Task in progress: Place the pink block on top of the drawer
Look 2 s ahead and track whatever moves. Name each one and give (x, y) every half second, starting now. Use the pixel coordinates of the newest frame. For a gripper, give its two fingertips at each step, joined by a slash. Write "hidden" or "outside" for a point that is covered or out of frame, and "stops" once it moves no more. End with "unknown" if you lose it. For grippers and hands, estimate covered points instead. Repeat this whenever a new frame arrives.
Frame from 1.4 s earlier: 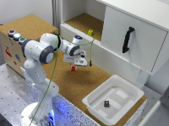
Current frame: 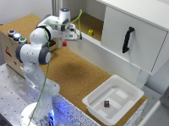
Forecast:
gripper: (67, 41)/(63, 41) (56, 30)/(52, 31) (49, 26)/(46, 26) (46, 25)/(43, 26) (45, 26)/(42, 27)

